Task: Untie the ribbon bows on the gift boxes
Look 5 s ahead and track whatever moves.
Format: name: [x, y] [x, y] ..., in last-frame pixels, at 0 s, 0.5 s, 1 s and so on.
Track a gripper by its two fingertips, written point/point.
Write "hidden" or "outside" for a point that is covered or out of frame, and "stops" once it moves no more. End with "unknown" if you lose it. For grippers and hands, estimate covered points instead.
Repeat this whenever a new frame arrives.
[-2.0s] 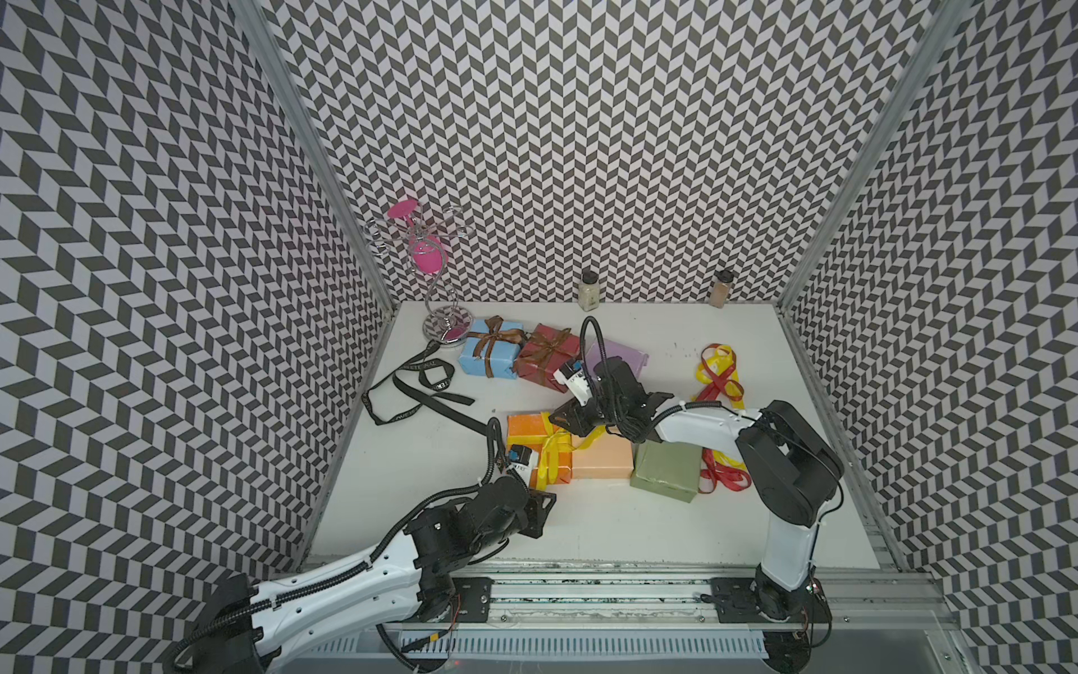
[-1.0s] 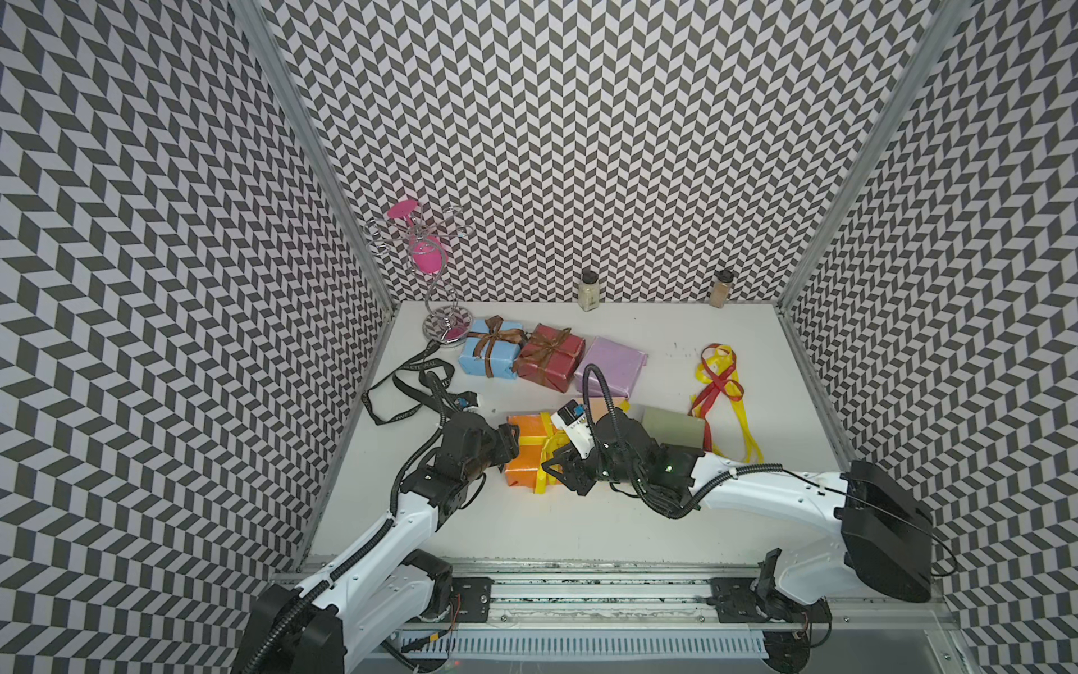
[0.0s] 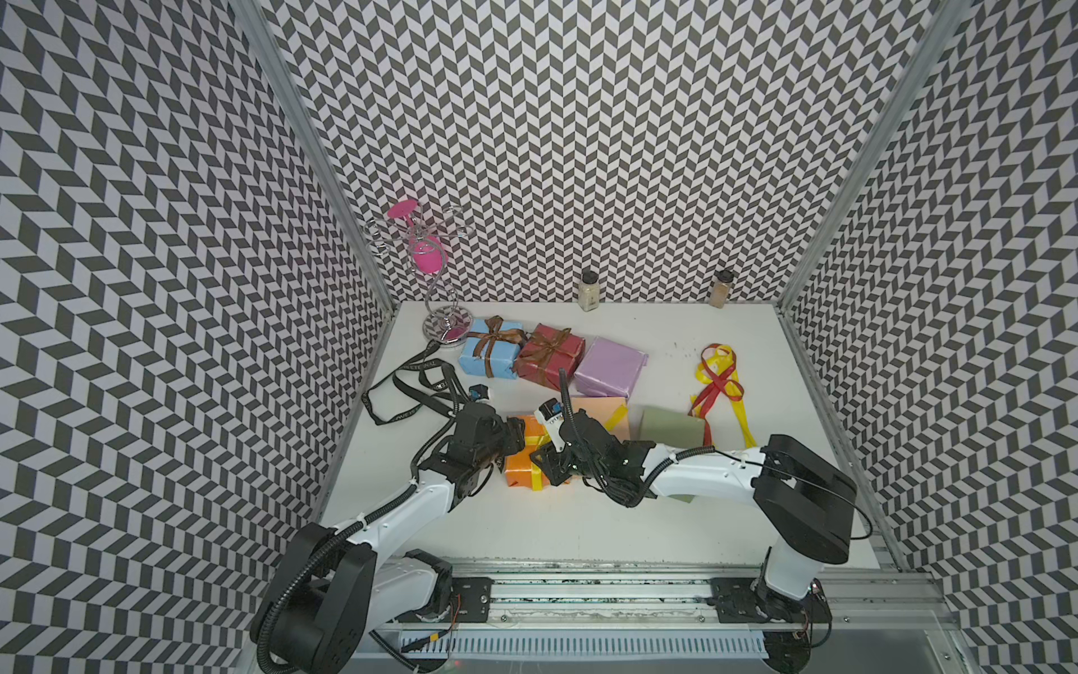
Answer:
right gripper: [531, 457]/[541, 468] [536, 464]/[544, 473] [541, 472]/[547, 479] [529, 459]/[539, 468] [531, 457]/[538, 468] [539, 460]/[544, 469] [554, 488]/[559, 494] [567, 532]/[572, 537] [559, 499]/[568, 507] [546, 480]/[554, 489] [545, 480]/[553, 489]

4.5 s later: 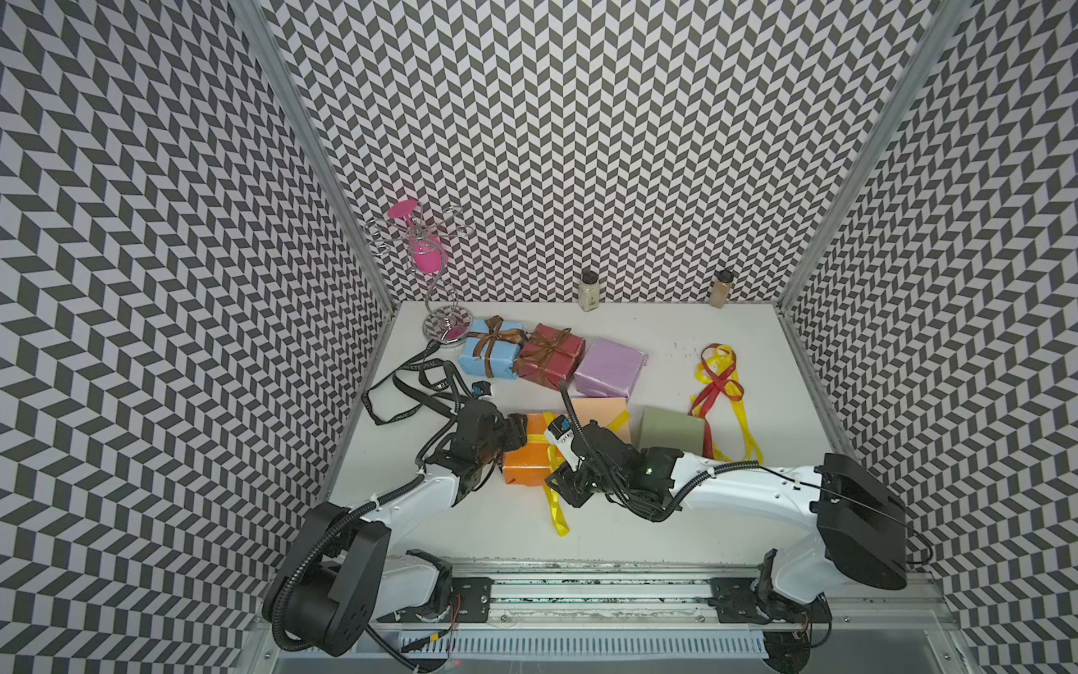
yellow ribbon: [558, 463] [558, 463] [558, 463] [561, 462] [569, 466] [583, 462] [593, 458] [599, 463] stops
left gripper: [522, 416]/[526, 443] [522, 416]/[526, 443] [522, 416]/[526, 443] [522, 416]/[526, 443] [524, 415]/[527, 442] [524, 415]/[527, 441] [526, 415]/[529, 441] [535, 410]/[537, 436] [531, 407]/[532, 432] [524, 432]/[524, 458] [521, 450]/[521, 477]
right gripper: [546, 480]/[554, 489] [545, 480]/[553, 489] [544, 480]/[551, 488] [555, 479]/[561, 486] [580, 506]/[586, 511] [620, 514]/[625, 519] [662, 472]/[667, 477] [644, 458]/[649, 477] [583, 462]/[593, 473] [548, 447]/[556, 453] [541, 443]/[549, 448]

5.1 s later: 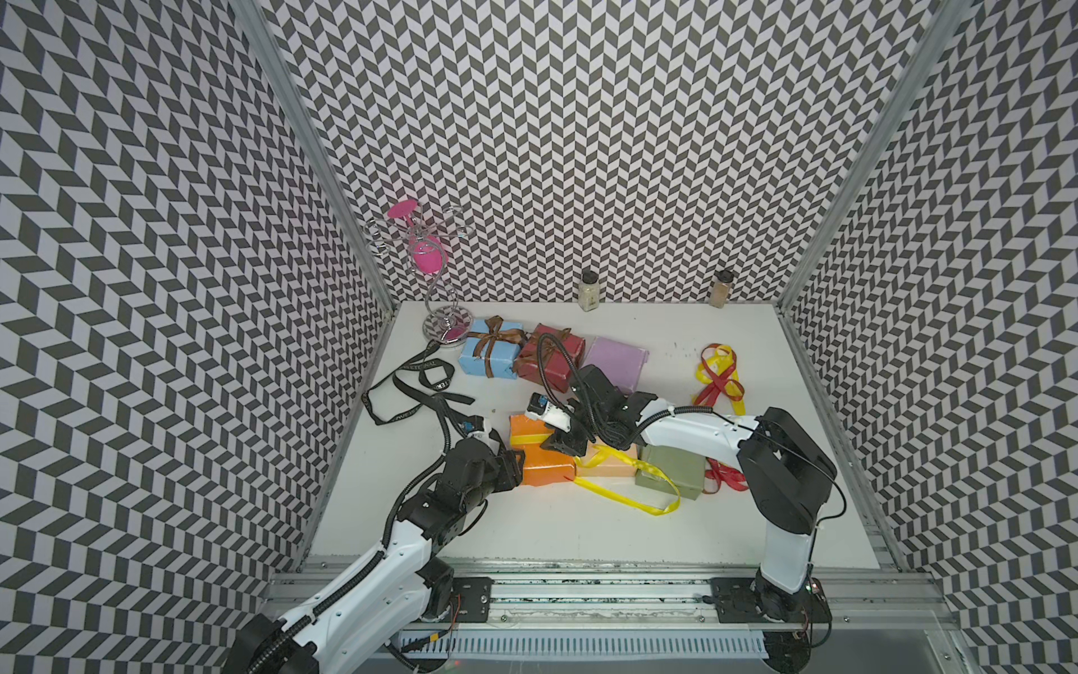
right gripper: [541, 443]/[549, 448] [536, 441]/[544, 447] [531, 440]/[539, 445] [537, 431]/[545, 437] [544, 423]/[551, 429] [549, 420]/[556, 427] [551, 439]/[559, 445] [548, 447]/[556, 452] [544, 451]/[551, 456] [540, 456]/[547, 461] [546, 437]/[551, 442]

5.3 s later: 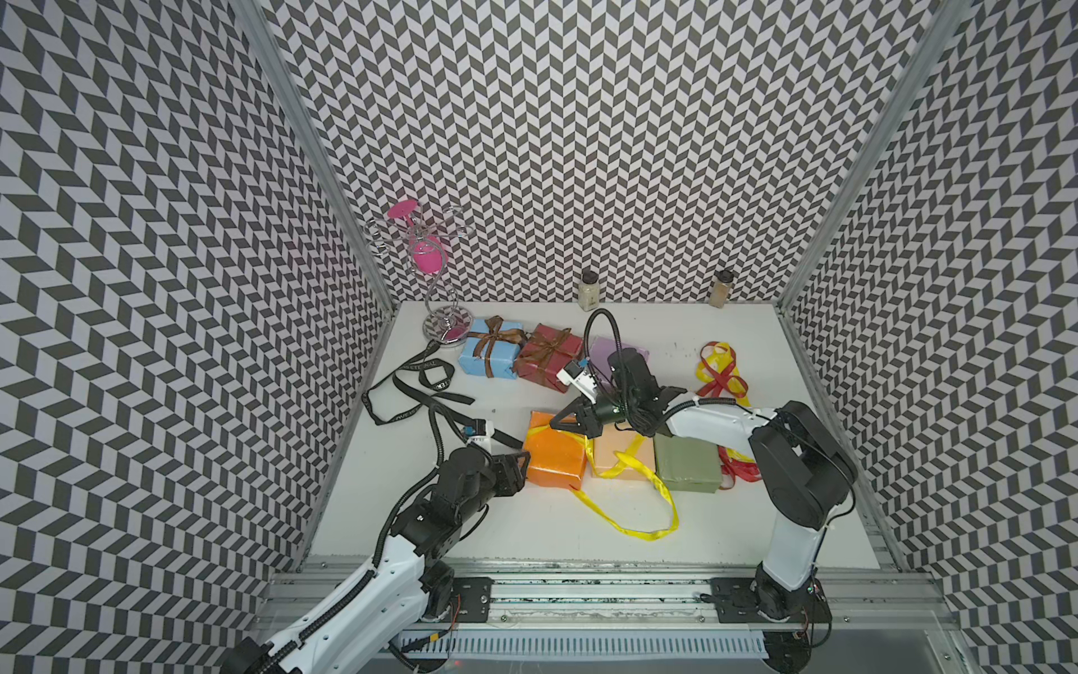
yellow ribbon: [615, 472] [598, 457] [584, 433] [574, 391] [599, 340] [663, 300] [759, 286] [871, 286] [787, 367] [737, 377] [727, 398]
left gripper: [529, 453]/[524, 482] [534, 451]/[527, 480] [537, 443]/[531, 472] [540, 438]/[536, 465] [541, 437]/[537, 464] [540, 438]/[537, 465] [538, 438]/[537, 465] [537, 438]/[536, 465] [537, 438]/[536, 465] [537, 437]/[536, 465] [540, 423]/[538, 452]
right gripper: [551, 423]/[554, 428] [544, 385]/[547, 390] [545, 345]/[548, 350] [564, 292]/[567, 297] [633, 218]/[635, 224] [745, 150]/[746, 159] [884, 113]/[880, 123] [1033, 91]/[1022, 99] [847, 148]/[841, 157] [773, 213]/[769, 220] [743, 276]/[739, 285]

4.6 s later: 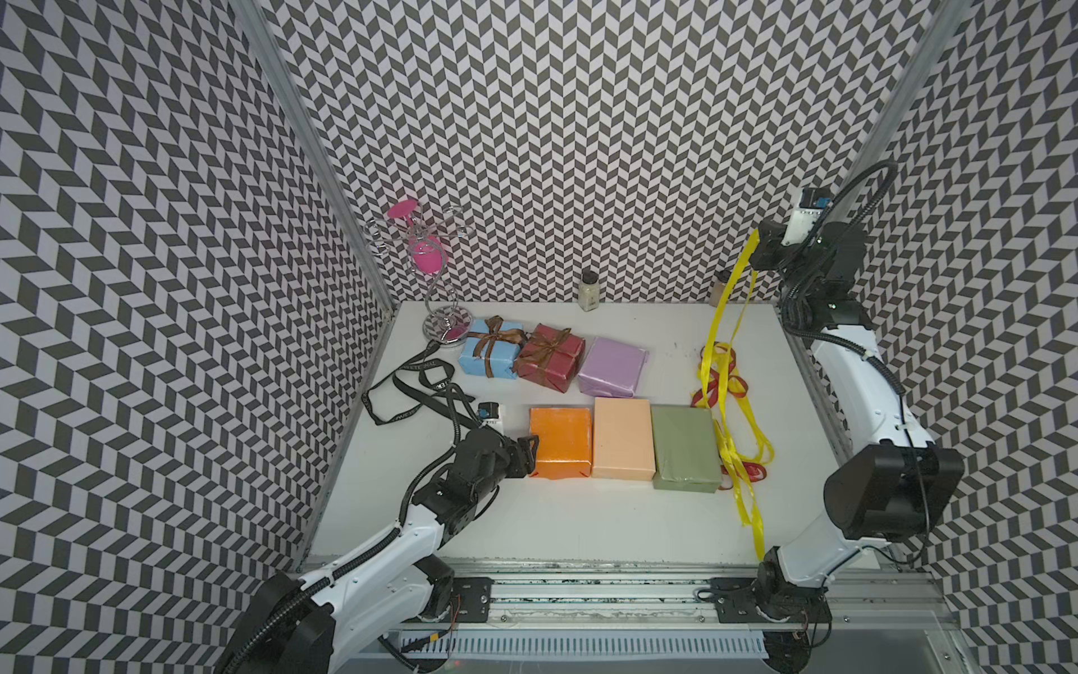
yellow ribbon: [729, 379] [726, 402] [724, 420] stops
left gripper: [537, 436]/[536, 465] [541, 420]/[539, 449] [549, 398]/[546, 426] [578, 357]/[573, 381] [534, 320]/[532, 340] [527, 341]/[527, 362] [523, 359]/[523, 380] [527, 364]/[527, 386] [528, 360]/[527, 381] [530, 357]/[528, 376] [534, 353]/[533, 366]
right gripper: [760, 226]/[756, 233] [738, 289]/[735, 298] [716, 330]/[711, 349] [662, 330]/[672, 350] [613, 352]/[628, 369] [602, 357]/[618, 373] [593, 361]/[610, 376] [593, 361]/[610, 376] [594, 361]/[611, 376] [592, 361]/[608, 377] [577, 366]/[591, 381]

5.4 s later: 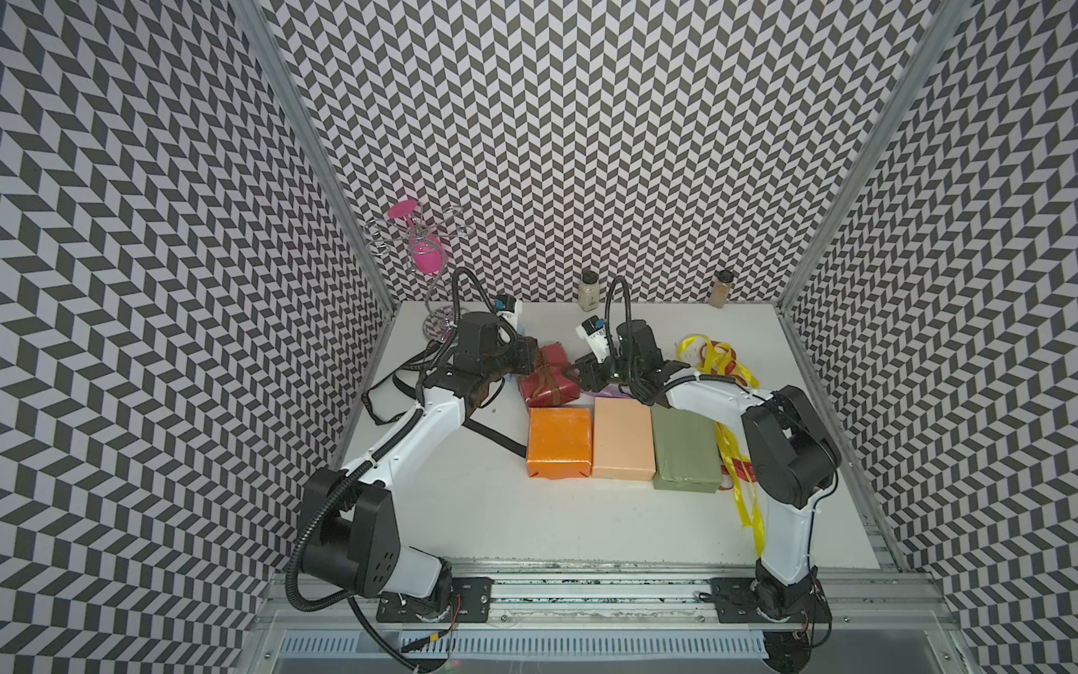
left gripper: [537, 350]/[537, 359] [539, 350]/[539, 359] [539, 339]/[539, 347] [523, 299]/[524, 306] [497, 298]/[500, 308] [517, 329]/[516, 354] [533, 349]/[529, 372] [540, 371]/[535, 393] stops
right gripper: [566, 369]/[578, 384] [547, 381]/[559, 394] [545, 380]/[557, 392] [542, 379]/[554, 391] [543, 380]/[554, 392] [556, 372]/[565, 380] [573, 359]/[579, 365] [583, 358]/[589, 365] [585, 365]/[590, 371] stops

